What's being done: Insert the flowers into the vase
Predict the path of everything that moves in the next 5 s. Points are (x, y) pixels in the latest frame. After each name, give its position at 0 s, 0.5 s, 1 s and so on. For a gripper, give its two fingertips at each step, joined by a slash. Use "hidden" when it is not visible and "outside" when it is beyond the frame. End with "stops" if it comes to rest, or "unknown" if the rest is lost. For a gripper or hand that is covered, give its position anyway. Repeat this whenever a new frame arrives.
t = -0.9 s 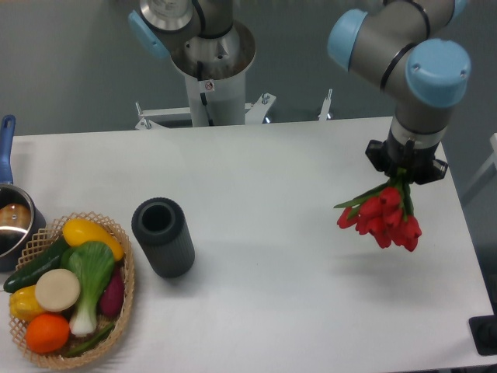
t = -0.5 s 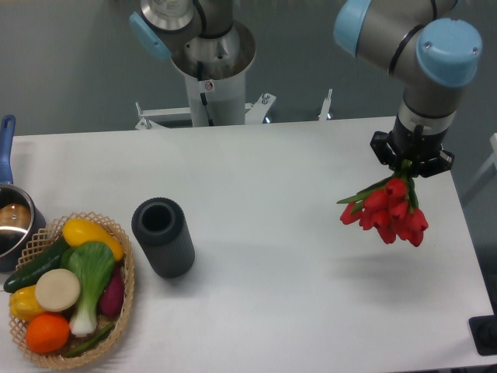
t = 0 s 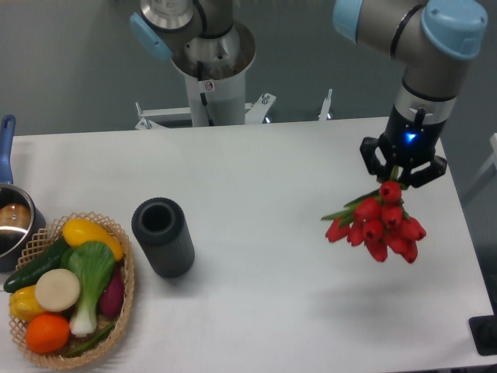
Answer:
red tulip bouquet: (378, 221) (357, 249) (290, 242) (230, 216) (169, 190) (134, 178) (130, 192) (126, 209) (124, 213) (129, 218) (134, 218)
gripper: (386, 193)/(386, 193) (358, 234)/(358, 234) (294, 246)/(294, 246) (236, 200)/(236, 200) (166, 195)/(165, 195) (147, 189)/(144, 187) (146, 199)/(143, 195) (140, 221)/(135, 215) (135, 213)/(129, 206) (145, 227)/(136, 214) (168, 235)/(138, 197)

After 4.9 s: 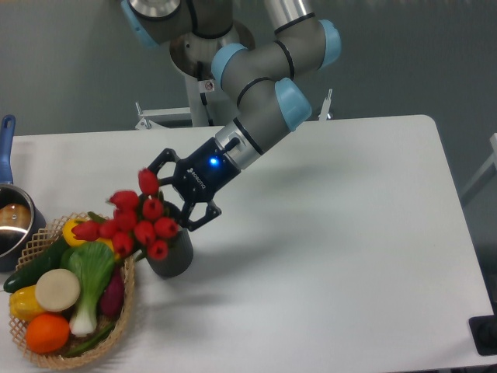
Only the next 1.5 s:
red tulip bouquet: (136, 223) (128, 201) (125, 195) (125, 195)
yellow banana: hidden (150, 371) (154, 371) (157, 350)
gripper: (163, 235)/(137, 202) (182, 226)/(149, 188) (216, 212)/(179, 181) (318, 186)/(274, 172)

